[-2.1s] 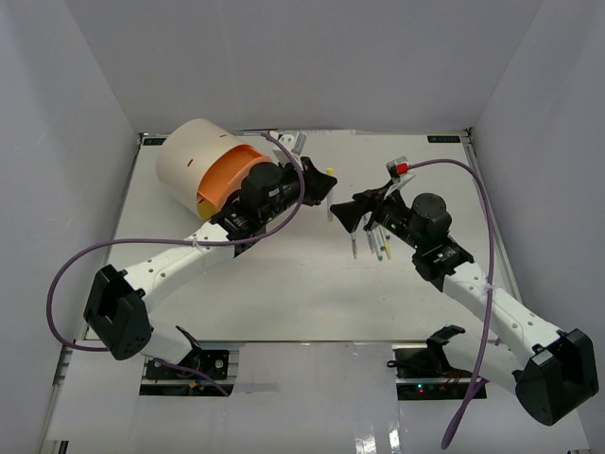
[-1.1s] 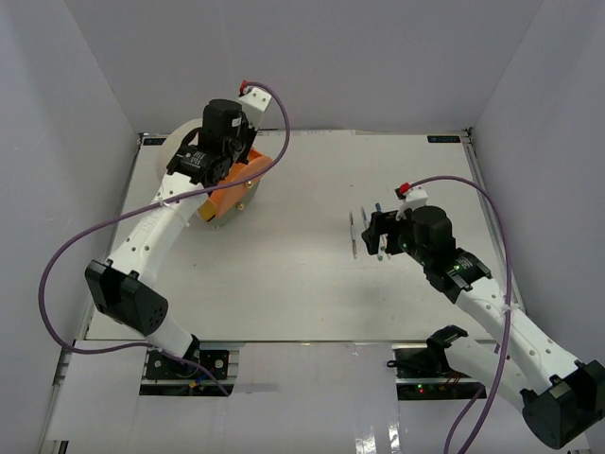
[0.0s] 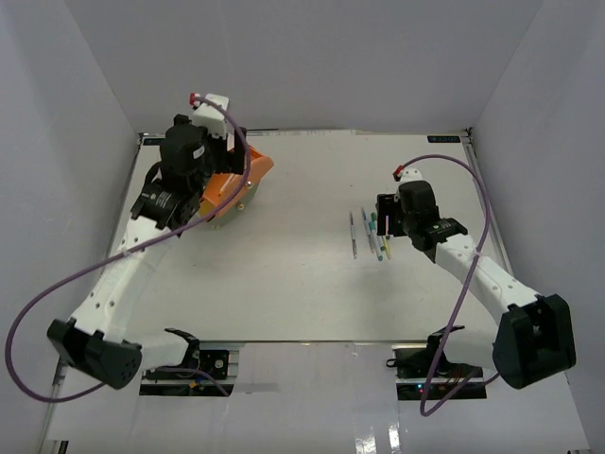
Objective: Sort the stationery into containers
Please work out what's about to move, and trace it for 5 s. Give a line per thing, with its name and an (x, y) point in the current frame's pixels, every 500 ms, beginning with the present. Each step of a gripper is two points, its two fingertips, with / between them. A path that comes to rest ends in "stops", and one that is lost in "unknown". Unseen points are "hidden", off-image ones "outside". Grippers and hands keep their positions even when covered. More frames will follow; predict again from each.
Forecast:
blue-capped white marker: (383, 221) (383, 221) (384, 221) (385, 215) (386, 200) (344, 197) (338, 196) (311, 171) hidden hidden hidden
robot's left gripper: (204, 137)/(241, 145) (203, 172)/(238, 177) (203, 170)/(238, 173) (207, 170)/(241, 175) (245, 165)/(273, 168) (319, 184)/(345, 187) (342, 183)/(347, 184) (319, 162)/(323, 163) (231, 127)/(235, 128) (224, 140)/(249, 151) (195, 146)/(233, 150)
robot's right gripper: (379, 223)/(402, 221) (384, 225)/(399, 224) (385, 228)/(396, 227) (390, 227)/(394, 226) (382, 209)/(385, 209) (342, 208)/(345, 207) (338, 208)/(342, 206) (336, 218)/(359, 207) (346, 231)/(371, 220) (353, 236)/(382, 227) (369, 248)/(385, 246)

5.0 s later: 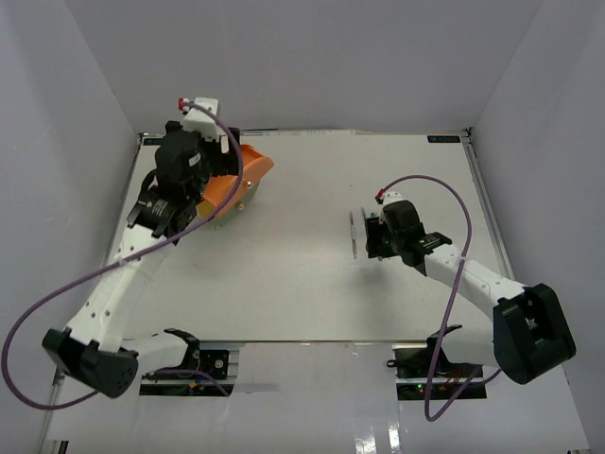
teal-capped white marker: (375, 241) hidden (375, 240) (374, 226) (359, 193) (349, 185) (345, 188) (317, 178) hidden hidden hidden
robot's left gripper: (199, 141)/(236, 146) (200, 165)/(235, 168) (201, 163)/(237, 166) (213, 162)/(246, 165) (295, 168)/(321, 173) (337, 180)/(357, 183) (350, 179)/(352, 179) (313, 160)/(315, 160) (233, 130)/(236, 131) (219, 145)/(241, 158) (196, 150)/(233, 157)
robot's right gripper: (367, 247)/(385, 244) (372, 256)/(385, 254) (376, 255)/(381, 254) (378, 243)/(381, 243) (359, 212)/(362, 211) (350, 206)/(352, 205) (347, 210)/(352, 208) (351, 221)/(375, 212) (360, 230)/(386, 221) (362, 233)/(388, 226) (371, 243)/(386, 241)

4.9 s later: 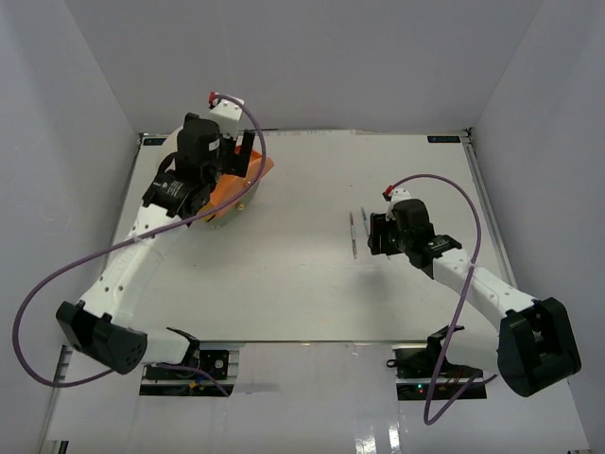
green-capped white marker: (378, 232) (378, 232) hidden (377, 229) (362, 197) (345, 183) (341, 185) (313, 168) hidden hidden (225, 170)
robot's left gripper: (204, 140)/(239, 151) (198, 164)/(234, 168) (200, 162)/(237, 166) (205, 162)/(241, 167) (254, 161)/(282, 164) (325, 176)/(351, 179) (343, 176)/(348, 176) (319, 162)/(323, 163) (228, 130)/(232, 131) (224, 148)/(237, 156) (202, 141)/(233, 150)
robot's right gripper: (369, 242)/(387, 239) (375, 243)/(385, 242) (376, 245)/(384, 244) (378, 243)/(381, 243) (365, 208)/(368, 207) (345, 203)/(348, 201) (342, 204)/(345, 203) (334, 215)/(354, 204) (334, 231)/(355, 221) (328, 233)/(349, 221) (297, 223)/(317, 204)

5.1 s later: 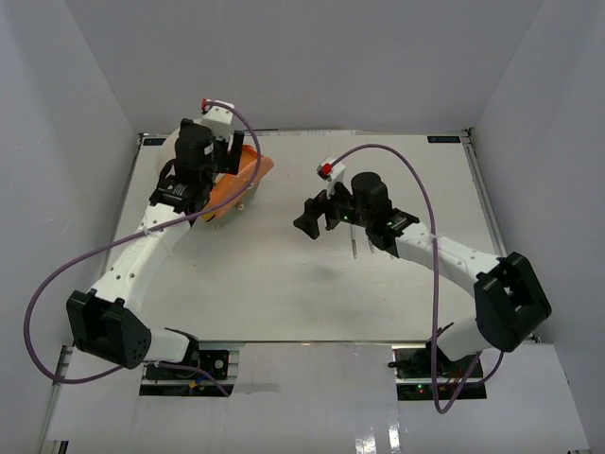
orange rounded drawer: (234, 180) (234, 180) (231, 177) (224, 171) stops
robot's left gripper: (197, 141)/(230, 149) (172, 146)/(203, 142) (179, 154)/(209, 149) (183, 159)/(211, 154) stops
robot's right gripper: (294, 222)/(314, 202) (254, 201)/(272, 179) (239, 193)/(257, 172) (223, 189)/(241, 168) (219, 187)/(238, 166) (233, 204)/(250, 187) (234, 208)/(249, 193) (230, 205)/(245, 191) (231, 201)/(245, 187) (228, 190)/(241, 176) (228, 188)/(239, 177)

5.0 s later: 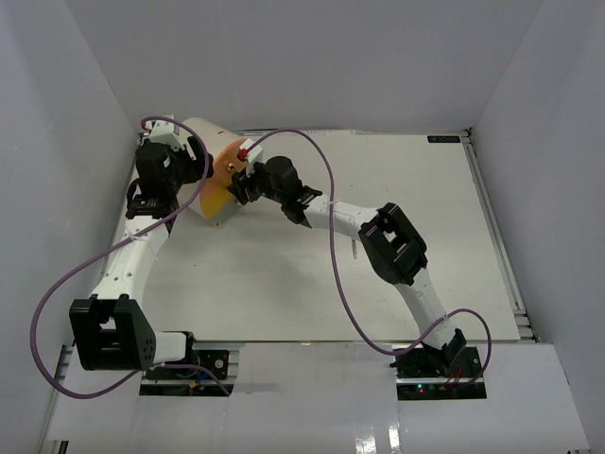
yellow rectangular drawer: (226, 187) (227, 186) (227, 186) (227, 186) (230, 187) (239, 190) (244, 192) stops
robot's right gripper: (228, 188)/(239, 176) (230, 192)/(239, 182) (230, 191)/(239, 182) (231, 186)/(237, 180) (236, 187)/(240, 183) (255, 199)/(259, 194) (263, 205)/(267, 200) (274, 205)/(293, 186) (363, 213)/(386, 209) (380, 234)/(394, 234) (386, 235)/(388, 235)

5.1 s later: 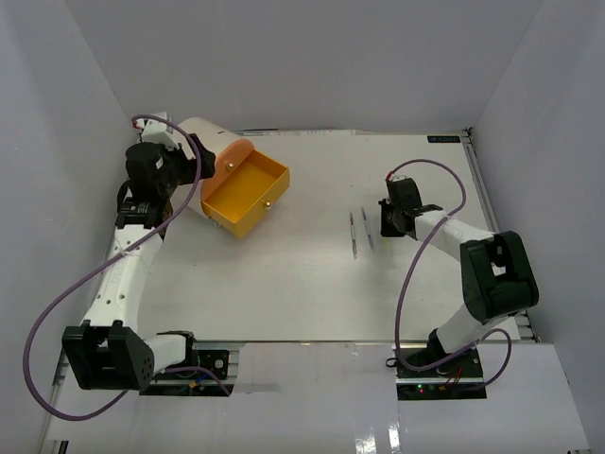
thin yellow pen: (388, 234) (323, 199) (318, 198) (313, 197) (266, 180) hidden hidden hidden (234, 187) stops
thin blue-gray pen: (368, 230) (368, 230) (368, 230) (368, 230) (368, 230) (368, 230) (368, 230) (365, 224) (354, 203) (344, 195) (340, 191)
robot's left gripper: (183, 159)/(213, 154) (275, 168)/(301, 172) (319, 184)/(333, 185) (322, 182)/(324, 182) (264, 141)/(267, 142) (252, 176)/(264, 183) (238, 147)/(270, 159) (251, 166)/(282, 171) (310, 186)/(337, 188) (336, 184)/(354, 184) (345, 179)/(346, 179)
robot's right gripper: (383, 231)/(385, 231) (324, 203)/(326, 202) (316, 203)/(318, 202) (311, 208)/(329, 196) (346, 207)/(373, 202) (359, 227)/(389, 224) (363, 237)/(383, 235) (371, 236)/(373, 236) (362, 208)/(364, 208) (344, 208)/(346, 208) (338, 208)/(346, 206)

